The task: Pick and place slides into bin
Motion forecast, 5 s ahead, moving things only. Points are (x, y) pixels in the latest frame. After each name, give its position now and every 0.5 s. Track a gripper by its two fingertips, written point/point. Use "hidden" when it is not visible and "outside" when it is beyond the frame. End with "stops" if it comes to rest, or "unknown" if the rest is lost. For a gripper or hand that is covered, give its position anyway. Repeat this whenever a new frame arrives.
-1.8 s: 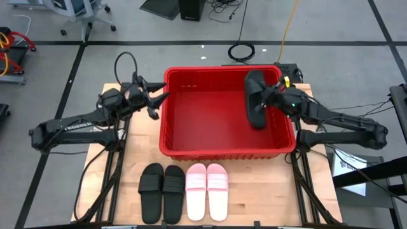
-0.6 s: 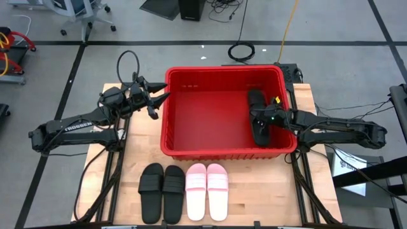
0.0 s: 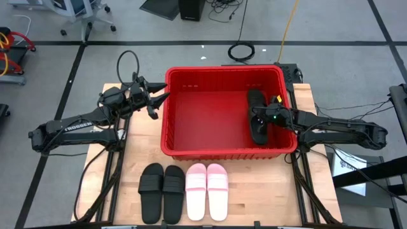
red plastic bin: (227, 111) (228, 111) (230, 112) (230, 112) (230, 112) (230, 112) (230, 112) (230, 112) (230, 112) (235, 111) (236, 111)
black slide: (258, 123) (256, 123) (258, 123) (261, 122) (264, 122) (262, 123) (259, 124) (259, 124) (259, 124) (265, 123) (267, 123)
robot's right gripper: (258, 115)/(258, 115) (256, 115)/(256, 114) (256, 111)/(256, 111) (258, 110)/(258, 110) (261, 111)/(262, 109) (262, 117)/(264, 110) (261, 119)/(264, 109) (249, 122)/(250, 113) (253, 127)/(254, 118) (256, 121)/(258, 112) (241, 110)/(243, 101)

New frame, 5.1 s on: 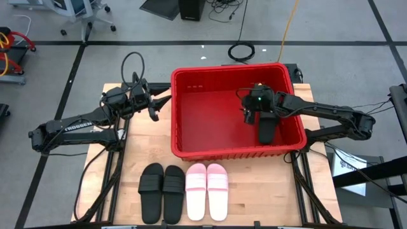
red plastic bin: (236, 111) (236, 111) (236, 111) (236, 111) (230, 109) (225, 109) (219, 109) (216, 109) stops
black slide: (268, 123) (268, 123) (268, 123) (268, 123) (264, 123) (259, 124) (254, 124) (251, 125) stops
black slide: (263, 107) (263, 107) (263, 107) (263, 107) (261, 107) (258, 108) (254, 108) stops
robot's left gripper: (169, 88)/(171, 96) (173, 98)/(175, 106) (181, 99)/(183, 107) (180, 103)/(181, 111) (172, 97)/(174, 105) (163, 95)/(167, 103) (161, 92)/(165, 99) (179, 84)/(183, 94) (178, 121)/(176, 134) (176, 165)/(172, 178) (185, 202)/(181, 215)
robot's right gripper: (239, 108)/(241, 98) (235, 106)/(237, 97) (235, 104)/(238, 95) (244, 95)/(248, 85) (244, 95)/(248, 85) (243, 96)/(247, 86) (244, 96)/(248, 87) (240, 106)/(240, 95) (251, 151)/(243, 139) (232, 183)/(226, 171) (225, 190)/(224, 178)

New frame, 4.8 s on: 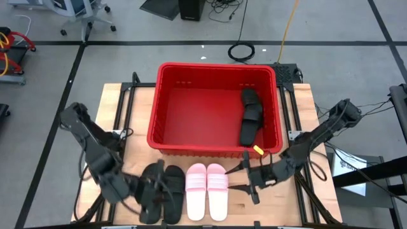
pink slide: (218, 191) (218, 191) (218, 191) (218, 191) (218, 191) (218, 191) (217, 192) (217, 192) (218, 193) (223, 195) (228, 171)
pink slide: (196, 191) (196, 191) (196, 191) (196, 191) (196, 191) (196, 191) (195, 192) (195, 192) (193, 194) (188, 202) (186, 204)
black slide: (174, 194) (174, 194) (174, 194) (174, 194) (174, 194) (174, 194) (173, 194) (173, 194) (171, 195) (166, 198) (165, 199)
robot's left gripper: (182, 190)/(178, 203) (184, 200)/(182, 214) (174, 206)/(172, 220) (173, 208)/(170, 222) (173, 208)/(171, 223) (173, 208)/(171, 222) (173, 208)/(171, 222) (173, 208)/(171, 222) (173, 200)/(172, 213) (173, 180)/(176, 192) (174, 137)/(180, 149)
robot's right gripper: (227, 188)/(225, 175) (219, 196)/(218, 185) (213, 201)/(213, 191) (220, 195)/(220, 185) (221, 193)/(221, 183) (221, 191)/(221, 181) (220, 186)/(221, 179) (218, 185)/(218, 185) (219, 188)/(219, 188) (220, 184)/(220, 183) (226, 160)/(226, 159)

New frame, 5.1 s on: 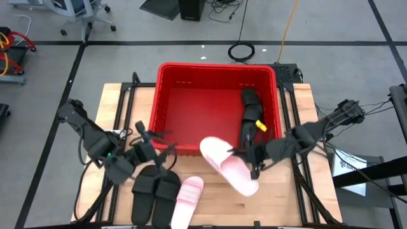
pink slide: (229, 165) (226, 123) (229, 114) (231, 107) stops
robot's left gripper: (173, 130)/(179, 141) (175, 105)/(181, 115) (186, 85)/(191, 95) (180, 77)/(185, 85) (182, 82)/(186, 90) (183, 84)/(187, 92) (183, 84)/(187, 93) (184, 86)/(188, 95) (184, 88)/(188, 97) stops
robot's right gripper: (227, 152)/(227, 152) (228, 111)/(228, 111) (230, 95)/(230, 94) (233, 96)/(233, 96) (233, 98)/(233, 98) (233, 98)/(233, 97) (232, 100)/(234, 95) (231, 105)/(233, 96) (232, 101)/(235, 94) (231, 101)/(233, 95) (234, 103)/(236, 97)

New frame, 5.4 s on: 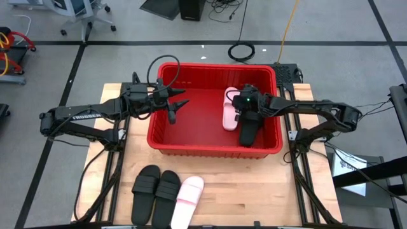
robot's left gripper: (185, 91)/(189, 99) (182, 91)/(185, 100) (177, 116)/(177, 127) (177, 154)/(173, 166) (174, 170)/(169, 182) (167, 186)/(161, 198) (167, 188)/(161, 200) (167, 188)/(161, 201) (169, 187)/(164, 199) (183, 189)/(179, 199) (185, 195)/(182, 205)
robot's right gripper: (231, 104)/(233, 98) (229, 102)/(231, 96) (221, 117)/(221, 110) (224, 154)/(221, 146) (224, 183)/(221, 175) (217, 193)/(214, 185) (204, 210)/(202, 202) (200, 210)/(197, 202) (201, 205)/(199, 197) (205, 194)/(204, 186) (206, 189)/(205, 181)

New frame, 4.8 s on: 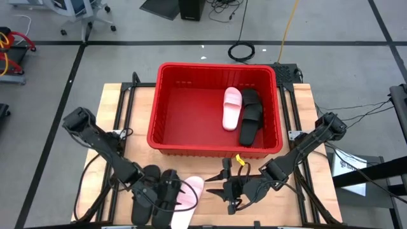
robot's left gripper: (185, 194)/(182, 204) (185, 195)/(182, 205) (185, 183)/(183, 192) (187, 180)/(185, 188) (188, 180)/(186, 188) (188, 184)/(186, 192) (189, 179)/(187, 187) (187, 182)/(185, 190) (186, 187)/(183, 195) (186, 189)/(185, 193) (185, 191)/(185, 191)

